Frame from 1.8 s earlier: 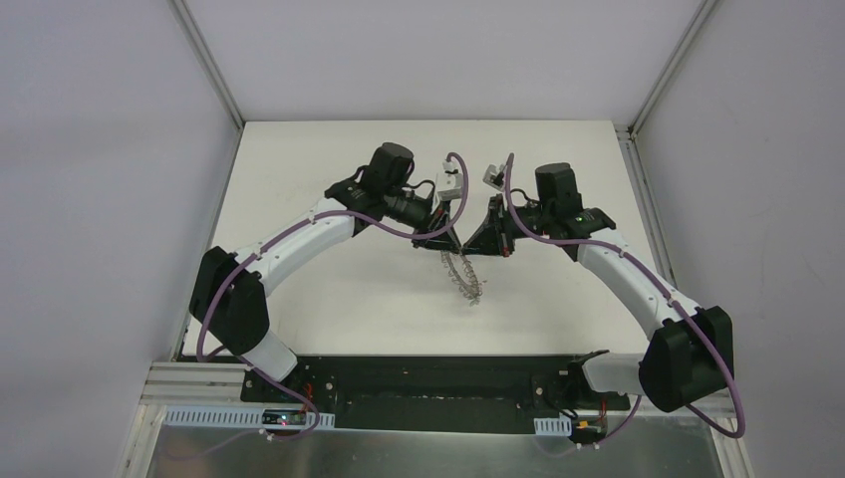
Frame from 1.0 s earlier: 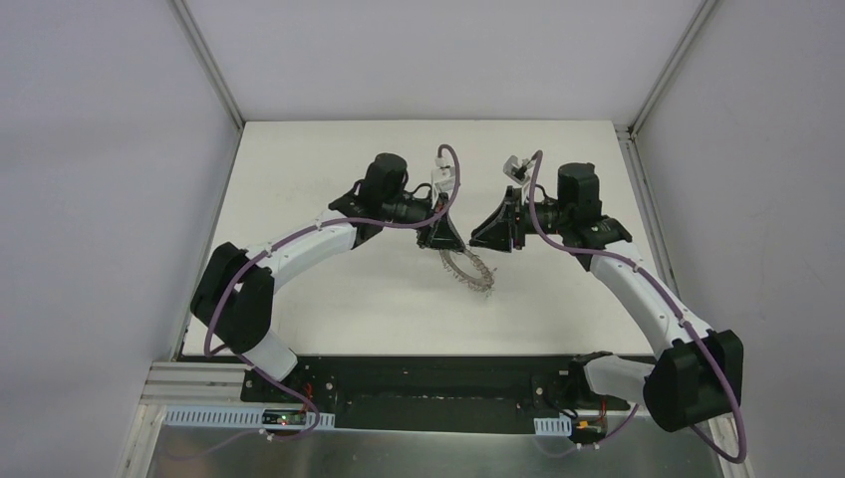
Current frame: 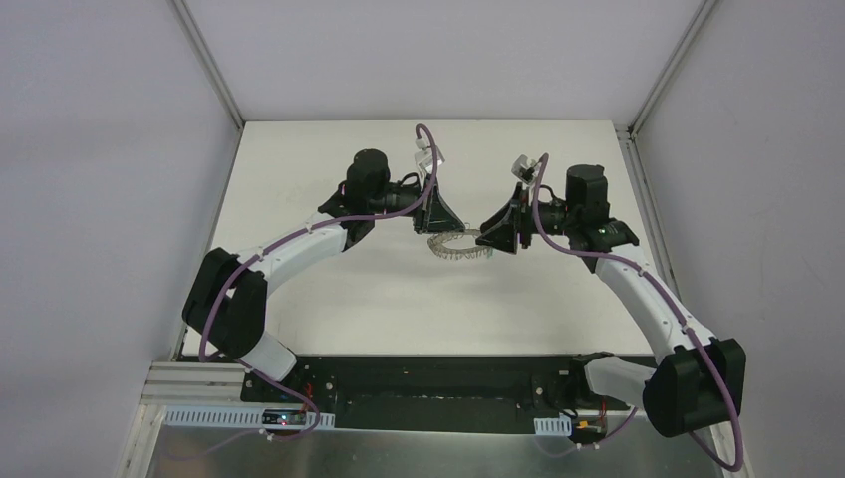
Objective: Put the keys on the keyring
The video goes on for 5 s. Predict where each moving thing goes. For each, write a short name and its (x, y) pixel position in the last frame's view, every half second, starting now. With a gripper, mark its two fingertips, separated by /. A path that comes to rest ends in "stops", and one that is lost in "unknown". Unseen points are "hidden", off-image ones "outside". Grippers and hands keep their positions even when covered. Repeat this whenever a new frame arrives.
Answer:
large metal keyring: (459, 244) (459, 247) (458, 249) (463, 250) (471, 248) (465, 252) (466, 249) (465, 246) (467, 253) (461, 258) (455, 261)
robot's left gripper: (466, 225)/(466, 226) (464, 229)/(465, 230) (464, 226)/(464, 226) (464, 221)/(464, 221) (468, 220)/(468, 221) (469, 224)/(469, 225) (472, 222)/(472, 223) (472, 224)/(472, 224) (470, 227)/(470, 229) (467, 228)/(467, 235) (455, 242)/(454, 251)
robot's right gripper: (476, 239)/(480, 228) (474, 244)/(481, 228) (472, 243)/(473, 242) (470, 240)/(470, 240) (474, 239)/(479, 228) (477, 233)/(479, 226) (473, 233)/(476, 225) (472, 230)/(472, 230) (472, 235)/(472, 235) (468, 238)/(468, 238) (467, 241)/(467, 241)

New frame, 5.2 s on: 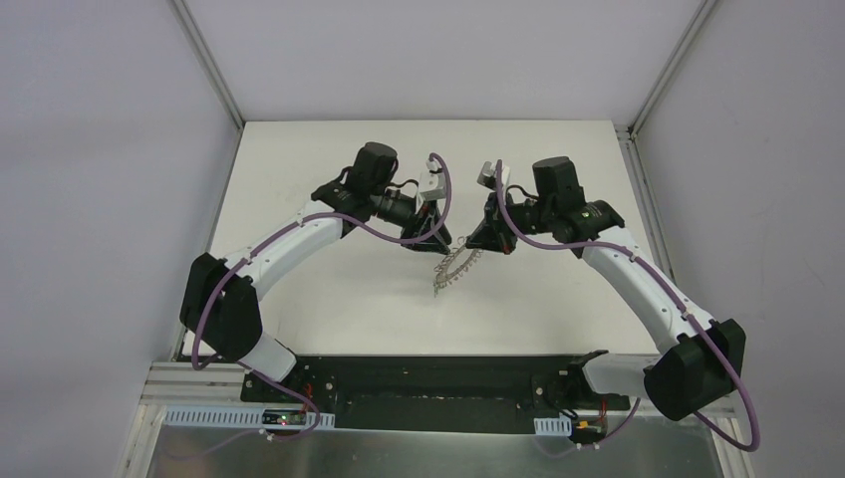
robot's left gripper: (453, 239)/(452, 249) (461, 242)/(460, 247) (461, 244)/(461, 245) (463, 245)/(463, 246) (465, 243)/(465, 244) (462, 246)/(462, 251) (463, 245)/(463, 253) (466, 247)/(466, 255) (466, 252)/(466, 254) (467, 252)/(467, 253) (476, 243)/(476, 244)

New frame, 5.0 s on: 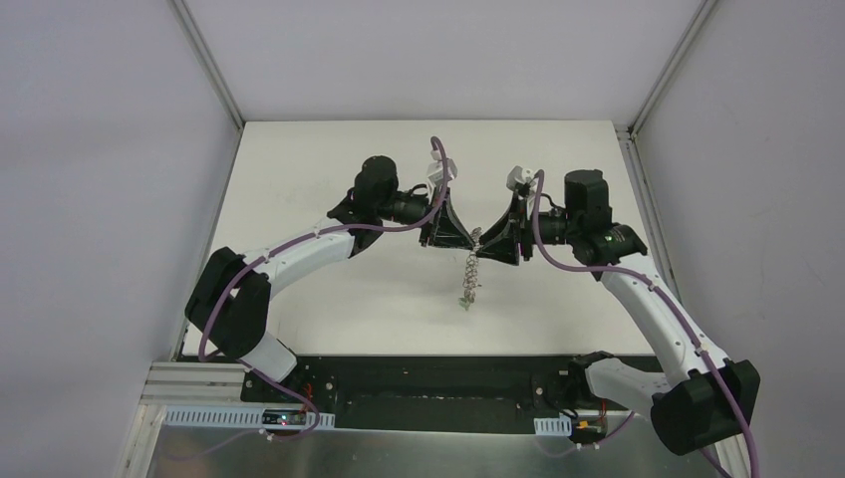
large metal keyring: (471, 268) (474, 264) (471, 264) (470, 269) (467, 274) (476, 277) (468, 297) (462, 297) (461, 289) (464, 286) (468, 284)
robot's left gripper: (476, 242)/(476, 243) (478, 239)/(478, 240) (478, 240)/(477, 241) (478, 240)/(478, 241) (471, 232)/(471, 239) (439, 228)/(445, 241) (430, 236)/(440, 247) (419, 247)/(429, 258) (396, 220)/(412, 228) (393, 206)/(410, 209) (393, 200)/(409, 199)
robot's right gripper: (476, 251)/(479, 241) (480, 245)/(481, 239) (480, 240)/(480, 236) (477, 239)/(478, 239) (477, 253)/(477, 253) (482, 261)/(482, 261) (476, 280)/(476, 280) (465, 280)/(465, 280) (464, 273)/(464, 273) (469, 266)/(469, 266) (472, 261)/(472, 261)

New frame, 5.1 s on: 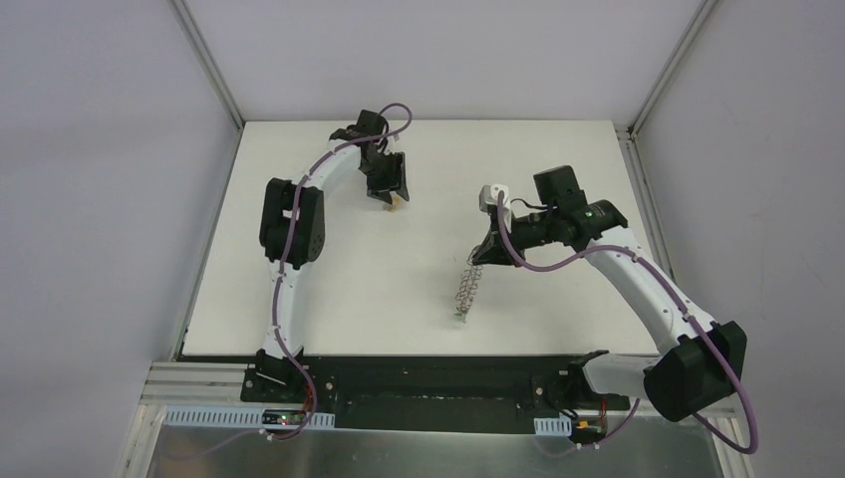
robot's left gripper: (393, 201)/(409, 198) (397, 196)/(411, 193) (400, 208)/(413, 202) (387, 189)/(403, 188) (383, 187)/(399, 189) (395, 202)/(411, 198) (403, 209)/(417, 202) (390, 187)/(406, 183) (373, 202)/(388, 196) (382, 205)/(398, 197) (382, 207)/(394, 202)

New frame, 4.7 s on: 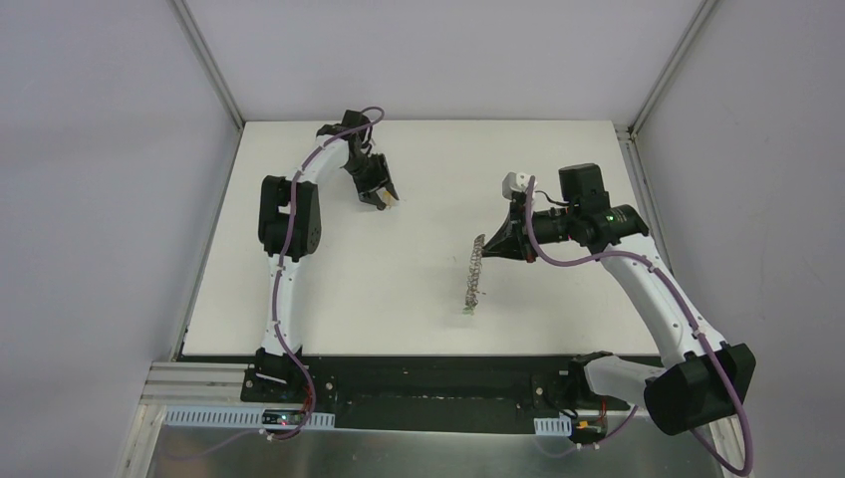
robot's left gripper: (384, 205)/(398, 198) (374, 198)/(391, 198) (386, 181)/(392, 197) (386, 196)/(389, 211) (384, 200)/(395, 218) (368, 181)/(391, 201) (363, 164)/(390, 182) (360, 176)/(392, 187) (363, 190)/(395, 195) (365, 188)/(392, 191) (367, 202)/(379, 204)

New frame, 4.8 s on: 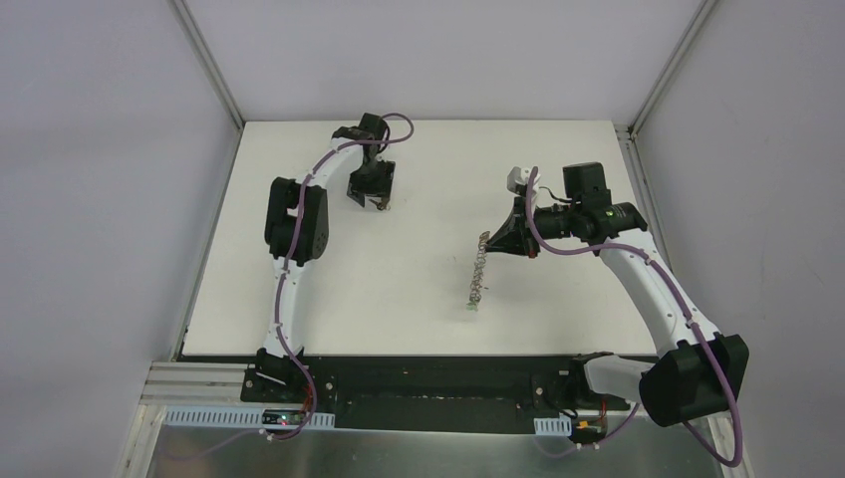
robot's left gripper: (364, 203)/(384, 205) (371, 201)/(381, 202) (374, 202)/(379, 202) (376, 198)/(380, 198) (380, 190)/(382, 190) (379, 196)/(385, 195) (366, 204)/(374, 202) (363, 197)/(373, 194) (376, 200)/(387, 197) (378, 192)/(388, 190) (367, 202)/(388, 200)

